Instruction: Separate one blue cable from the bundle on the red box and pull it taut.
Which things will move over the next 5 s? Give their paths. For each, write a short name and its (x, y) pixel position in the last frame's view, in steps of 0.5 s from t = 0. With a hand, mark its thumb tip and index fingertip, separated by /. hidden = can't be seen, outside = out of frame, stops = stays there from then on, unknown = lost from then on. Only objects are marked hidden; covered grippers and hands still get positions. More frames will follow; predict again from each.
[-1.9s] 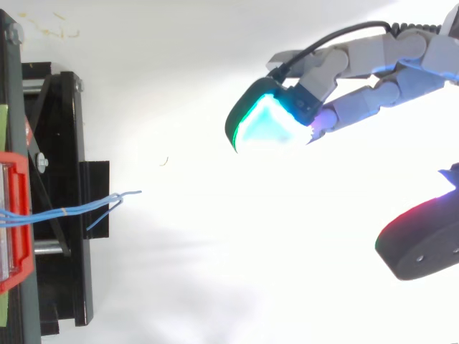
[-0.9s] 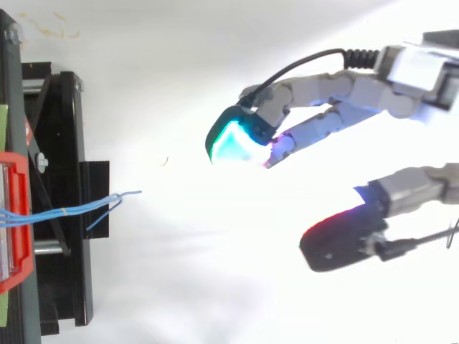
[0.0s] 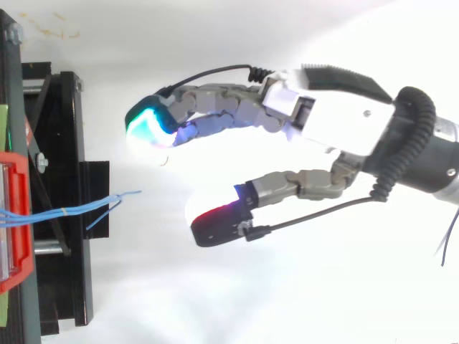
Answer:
blue cable bundle: (66, 211) (66, 211) (66, 212) (70, 223) (74, 228) (78, 223) (80, 217) (79, 212) (79, 208) (81, 209) (84, 216)
robot hand: (191, 213)/(142, 147) (151, 224)/(105, 165) (115, 261)/(70, 204) (106, 264)/(85, 235) (97, 263)/(92, 251) (89, 255)/(90, 243) (81, 243)/(87, 236) (73, 218)/(85, 228) (66, 222)/(79, 225) (63, 229)/(74, 224) (65, 240)/(73, 229)

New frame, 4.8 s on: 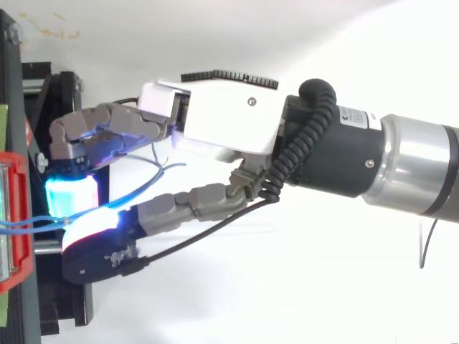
blue cable bundle: (83, 213) (86, 220) (89, 227) (88, 228) (87, 228) (86, 229) (90, 229) (93, 229) (89, 226) (86, 236) (86, 235)
robot hand: (66, 238)/(72, 226) (63, 242)/(75, 234) (61, 247)/(78, 241) (63, 252)/(80, 242) (66, 257)/(82, 242) (68, 262)/(85, 243) (61, 249)/(81, 241) (53, 237)/(77, 239) (60, 251)/(78, 239) (72, 264)/(73, 245) (69, 258)/(70, 247)

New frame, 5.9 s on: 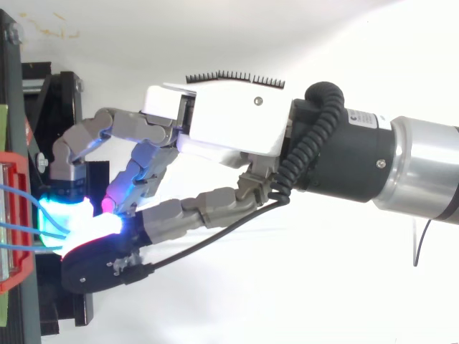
blue cable bundle: (86, 234) (86, 243) (91, 250) (93, 251) (94, 255) (96, 263) (86, 261) (72, 254) (61, 252) (56, 252) (56, 252)
robot hand: (65, 249)/(64, 251) (82, 258)/(69, 249) (77, 255)/(68, 251) (80, 253)/(70, 251) (80, 253)/(70, 252) (66, 243)/(71, 257) (62, 245)/(73, 258) (71, 257)/(72, 249) (104, 220)/(99, 209) (114, 213)/(99, 195) (97, 241)/(68, 210)

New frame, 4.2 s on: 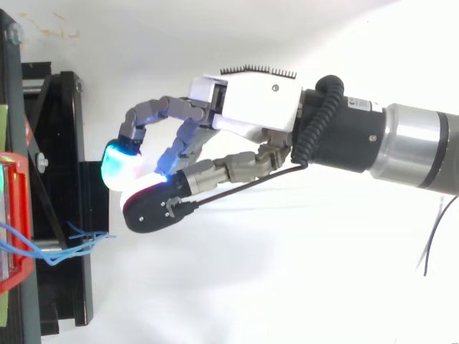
blue cable bundle: (56, 252) (56, 252) (56, 253) (55, 260) (66, 270) (71, 280) (77, 282) (84, 282) (90, 282) (101, 279) (108, 276)
robot hand: (125, 196)/(117, 186) (107, 224)/(86, 201) (93, 255)/(62, 222) (90, 291)/(65, 260) (79, 293)/(65, 284) (73, 303)/(62, 298) (81, 307)/(70, 301) (91, 310)/(82, 301) (101, 312)/(94, 300) (97, 298)/(93, 297) (93, 286)/(93, 294)

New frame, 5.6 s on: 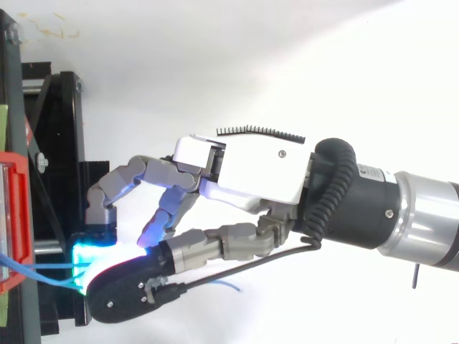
blue cable bundle: (108, 275) (109, 272) (109, 268) (111, 267) (115, 264) (122, 261) (125, 259) (125, 259) (129, 258) (125, 262) (127, 264)
robot hand: (87, 277)/(93, 290) (90, 287)/(94, 290) (95, 287)/(92, 287) (93, 279)/(96, 285) (106, 288)/(103, 281) (113, 275)/(116, 276) (114, 265)/(121, 273) (113, 261)/(121, 271) (112, 258)/(122, 269) (119, 272)/(119, 266) (120, 272)/(117, 265)

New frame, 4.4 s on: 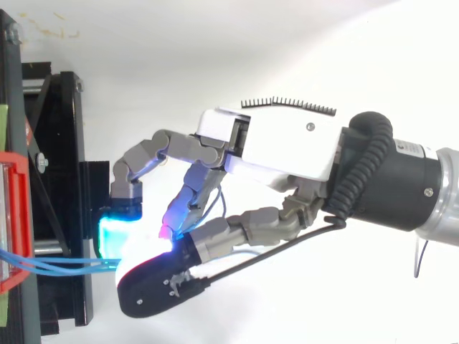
blue cable bundle: (125, 262) (126, 263) (128, 265) (130, 263) (133, 261) (132, 262) (142, 267) (136, 262) stops
robot hand: (119, 272)/(119, 266) (120, 272)/(117, 265) (121, 272)/(114, 265) (115, 256)/(112, 261) (108, 242)/(112, 258) (118, 274)/(114, 259) (110, 257)/(107, 260) (107, 247)/(108, 257) (116, 265)/(113, 259) (123, 278)/(116, 261) (119, 269)/(115, 259)

